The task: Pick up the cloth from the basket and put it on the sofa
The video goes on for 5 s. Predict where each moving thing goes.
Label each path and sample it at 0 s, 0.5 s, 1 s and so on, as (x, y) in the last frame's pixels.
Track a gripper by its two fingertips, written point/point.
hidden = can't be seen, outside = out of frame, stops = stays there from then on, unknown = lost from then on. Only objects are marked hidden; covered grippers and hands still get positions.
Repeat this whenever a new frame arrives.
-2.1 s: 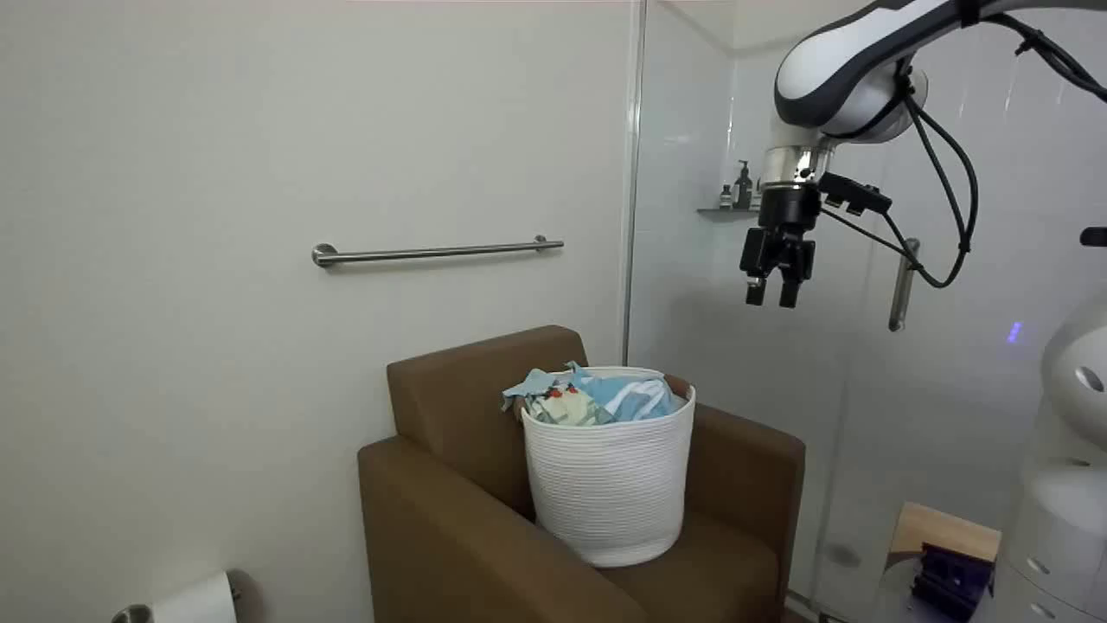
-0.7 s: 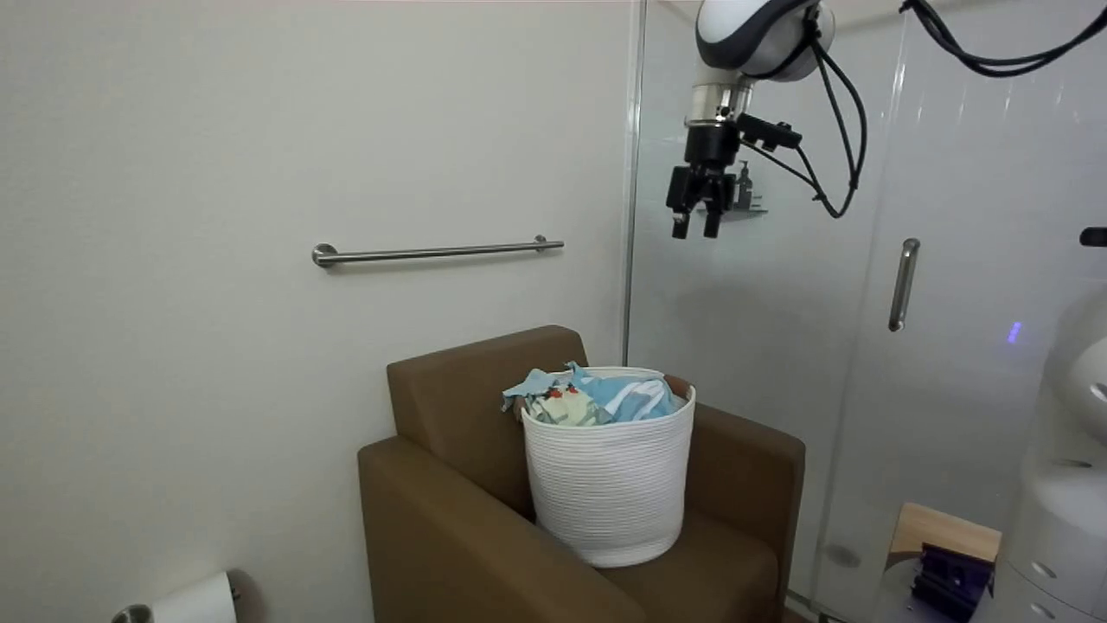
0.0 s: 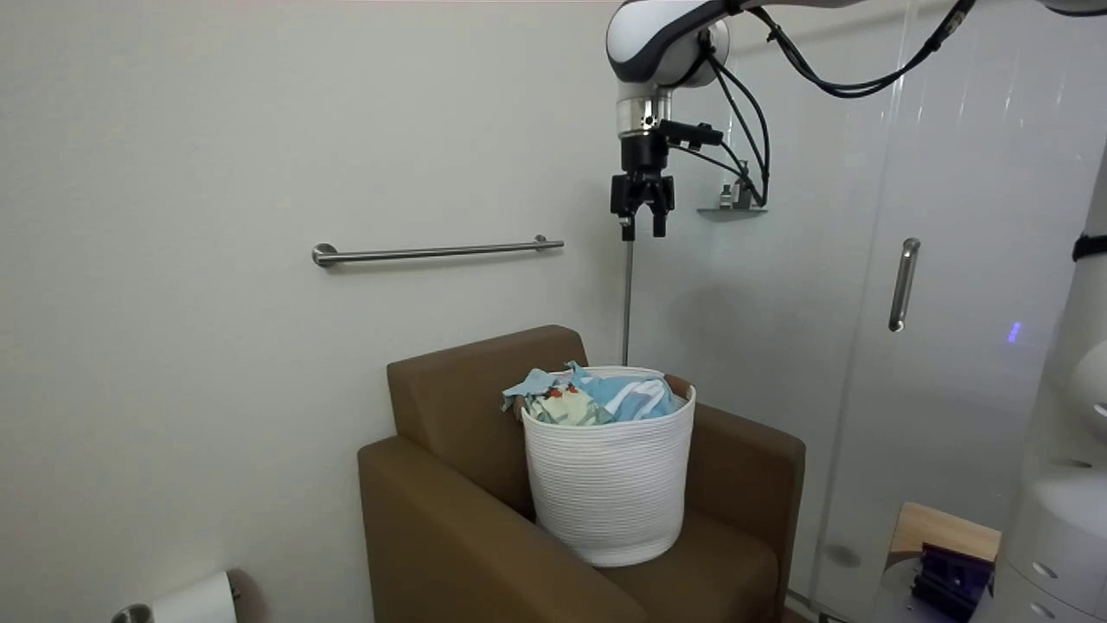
gripper: (659, 237)/(630, 242) (628, 250)/(598, 251) (581, 289)/(549, 287) (581, 342)/(548, 343) (594, 384)/(560, 391) (609, 409)/(577, 419) (612, 406)/(597, 411) (615, 411)/(613, 412) (584, 379)/(582, 379) (532, 370)/(511, 366) (510, 347)/(472, 334)

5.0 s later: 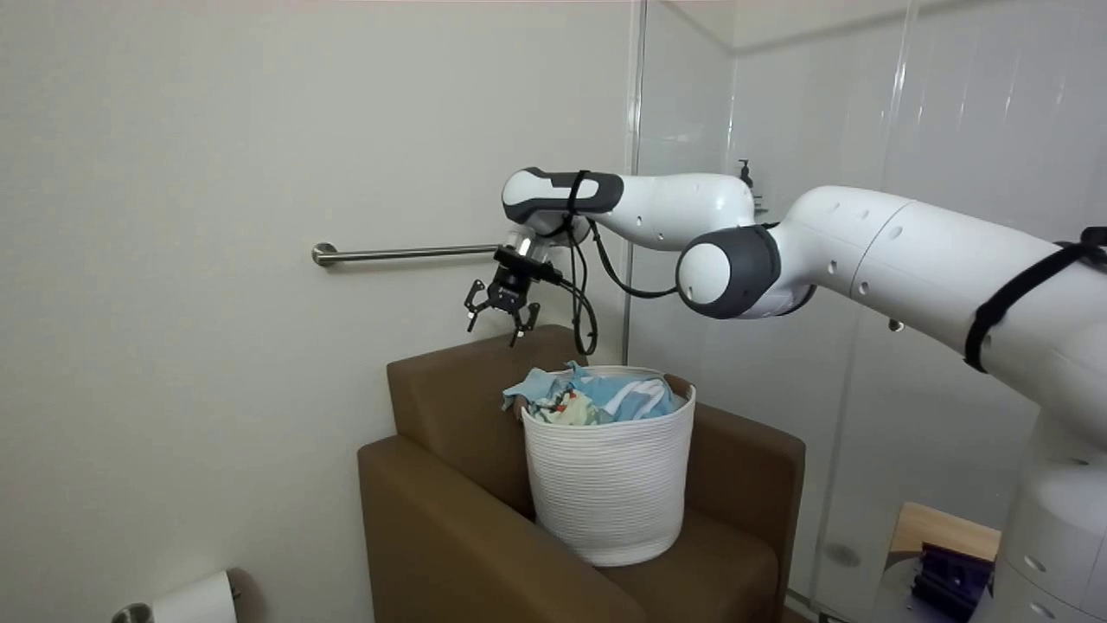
gripper: (510, 347)/(472, 334) (535, 339)/(500, 326) (562, 353)/(526, 349) (592, 383)/(554, 391) (590, 392)/(552, 399) (566, 388)/(531, 386) (559, 391)/(525, 386) (555, 404)/(526, 395) (570, 406)/(546, 398) (606, 421)/(582, 425) (601, 429)/(588, 431)

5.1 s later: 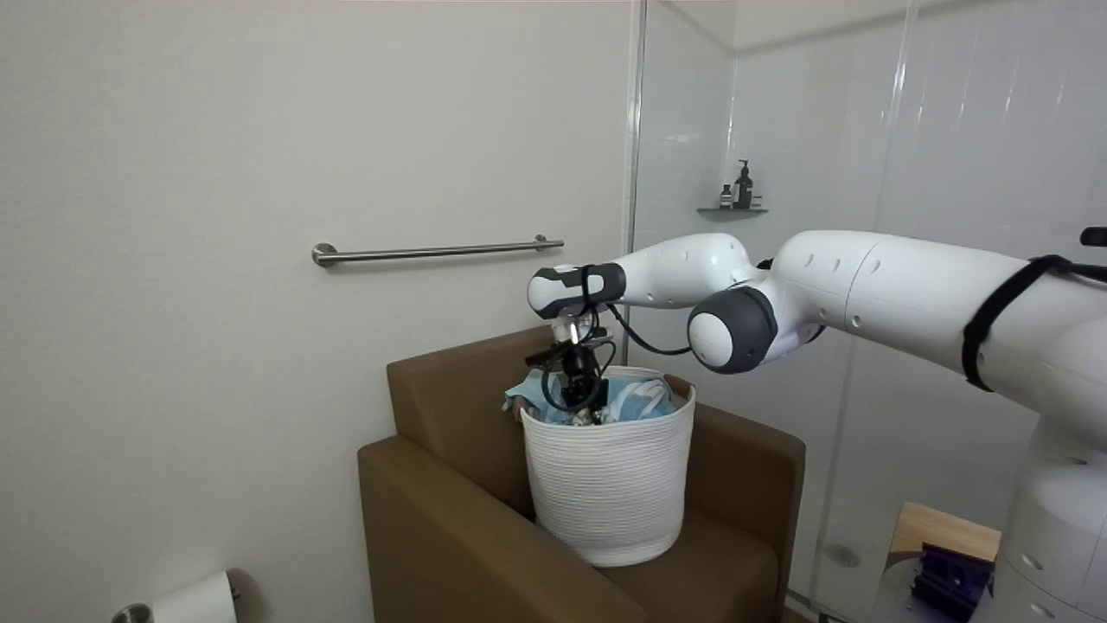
cream and teal patterned cloth: (576, 417) (580, 414) (578, 401) (556, 375) (531, 359) (501, 361) (493, 384) (504, 402) (511, 411) (515, 415) (500, 426)
gripper: (599, 429)/(589, 430) (596, 421)/(593, 421) (595, 389)/(591, 389) (565, 337)/(561, 337) (532, 314)/(528, 313) (500, 311)/(495, 310) (499, 330)/(494, 330) (506, 339)/(501, 341) (517, 351)/(512, 354) (517, 353)/(512, 356) (501, 364)/(496, 366)

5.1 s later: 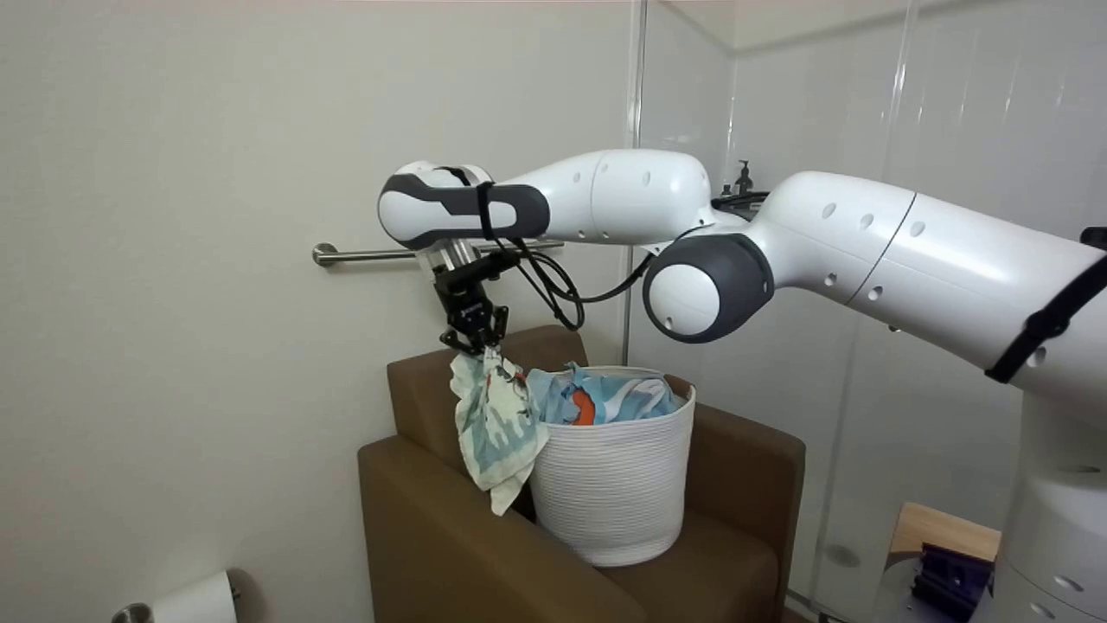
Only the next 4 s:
cream and teal patterned cloth: (498, 427) (493, 451) (486, 458) (477, 454) (476, 451) (496, 479) (528, 528) stops
gripper: (499, 367)/(494, 369) (489, 401)/(486, 404) (480, 414)/(478, 418) (459, 407)/(459, 410) (461, 402)/(461, 405) (458, 398)/(459, 409) (453, 387)/(457, 410) (471, 374)/(473, 400) (484, 342)/(482, 365)

